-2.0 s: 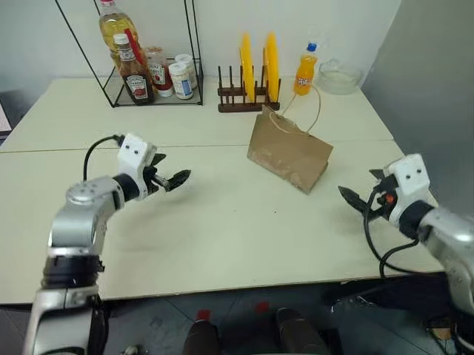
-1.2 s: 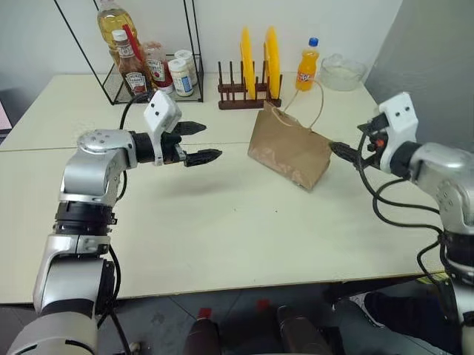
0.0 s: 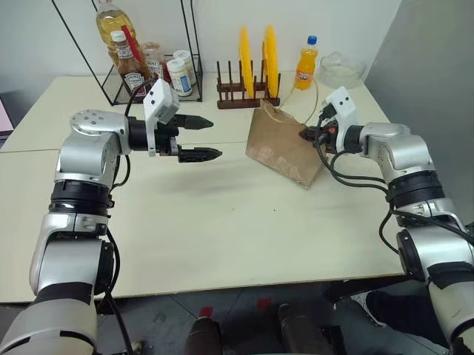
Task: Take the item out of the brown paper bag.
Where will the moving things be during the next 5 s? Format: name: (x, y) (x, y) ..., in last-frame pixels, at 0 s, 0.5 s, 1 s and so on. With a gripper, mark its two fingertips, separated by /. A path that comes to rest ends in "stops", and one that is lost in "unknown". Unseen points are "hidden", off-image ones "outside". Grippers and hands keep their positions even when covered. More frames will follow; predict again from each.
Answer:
brown paper bag: (287, 146) (257, 158) (212, 171) (212, 172) (209, 172) (211, 172) (209, 169) (204, 165) (210, 164) (219, 163) (224, 163)
left gripper: (222, 153)/(214, 124) (190, 175)/(176, 150) (169, 187)/(149, 165) (172, 181)/(152, 160) (176, 167)/(160, 144) (160, 178)/(142, 155) (155, 178)/(135, 156) (154, 177)/(134, 155) (158, 179)/(137, 157) (148, 151)/(127, 132) (173, 106)/(147, 84)
right gripper: (298, 134)/(303, 130) (265, 137)/(269, 133) (223, 149)/(227, 140) (244, 155)/(248, 132) (246, 160)/(255, 134) (224, 169)/(234, 143) (220, 158)/(224, 153) (215, 146)/(217, 140) (219, 155)/(224, 136) (263, 154)/(273, 124) (280, 154)/(306, 127)

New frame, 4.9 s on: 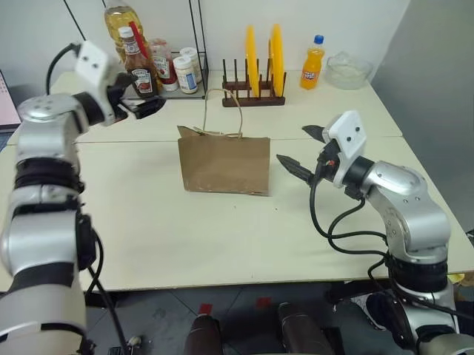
brown paper bag: (224, 163) (224, 166) (220, 173) (217, 207) (219, 222) (220, 220) (216, 220) stops
left gripper: (166, 100)/(138, 77) (201, 130)/(185, 112) (189, 164)/(189, 135) (189, 207)/(204, 174) (191, 237)/(217, 204) (201, 234)/(226, 200) (190, 235)/(217, 197) (188, 264)/(217, 230) (183, 263)/(213, 231) (183, 277)/(215, 246) (189, 267)/(218, 237)
right gripper: (276, 155)/(301, 128) (293, 149)/(324, 125) (307, 142)/(337, 118) (296, 150)/(322, 125) (290, 174)/(311, 146) (288, 194)/(307, 164) (285, 191)/(304, 160) (284, 208)/(299, 177) (284, 221)/(297, 188) (283, 226)/(295, 193) (286, 229)/(298, 196)

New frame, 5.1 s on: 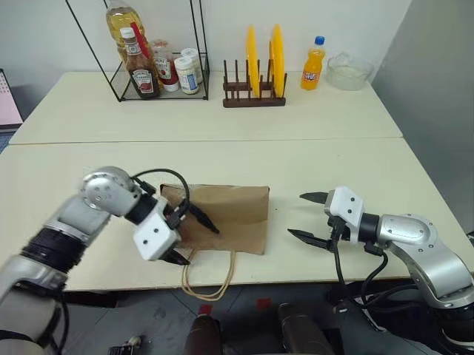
brown paper bag: (215, 219) (215, 219) (215, 219) (216, 212) (216, 207) (216, 204) (216, 204) (218, 200) (225, 192) (228, 190) (228, 188)
left gripper: (190, 263)/(219, 233) (181, 275)/(212, 247) (203, 268)/(227, 238) (229, 217)/(231, 212) (235, 209)/(235, 204) (238, 203)/(237, 199) (237, 201)/(236, 197) (239, 187)/(237, 183) (241, 137)/(238, 134) (238, 120)/(236, 117) (237, 124)/(235, 121)
right gripper: (287, 229)/(299, 196) (287, 229)/(298, 195) (290, 234)/(301, 200) (285, 252)/(288, 213) (262, 251)/(259, 224) (238, 251)/(233, 233) (228, 252)/(223, 239) (229, 243)/(227, 240) (241, 240)/(239, 237) (259, 236)/(259, 222) (266, 216)/(269, 185)

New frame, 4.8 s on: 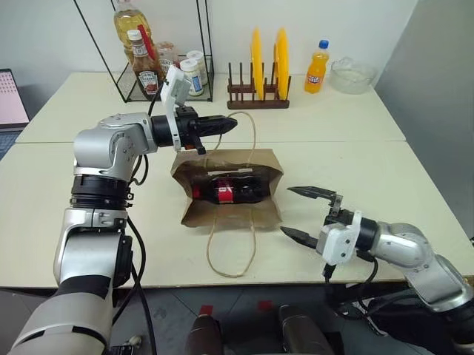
brown paper bag: (228, 189) (228, 188) (228, 187) (233, 187) (237, 184) (238, 180) (238, 176) (241, 173) (240, 170) (240, 167) (242, 159)
cola bottle with red label: (230, 190) (230, 190) (230, 190) (231, 190) (234, 186) (238, 182) (241, 172) (339, 140) (366, 162) (358, 186) (360, 187)
left gripper: (238, 124)/(236, 121) (236, 124)/(233, 121) (235, 124)/(233, 121) (237, 125)/(235, 122) (239, 126)/(236, 123) (237, 124)/(235, 121) (234, 118)/(232, 115) (237, 123)/(235, 120) (241, 125)/(238, 122) (234, 117)/(232, 114) (224, 105)/(220, 100)
right gripper: (280, 227)/(287, 189) (245, 199)/(243, 181) (215, 186)/(208, 177) (216, 194)/(214, 177) (226, 198)/(228, 176) (233, 195)/(236, 172) (243, 186)/(247, 160) (332, 156)/(348, 134) (360, 176)/(377, 156) (353, 184)/(364, 156) (353, 174)/(360, 142)

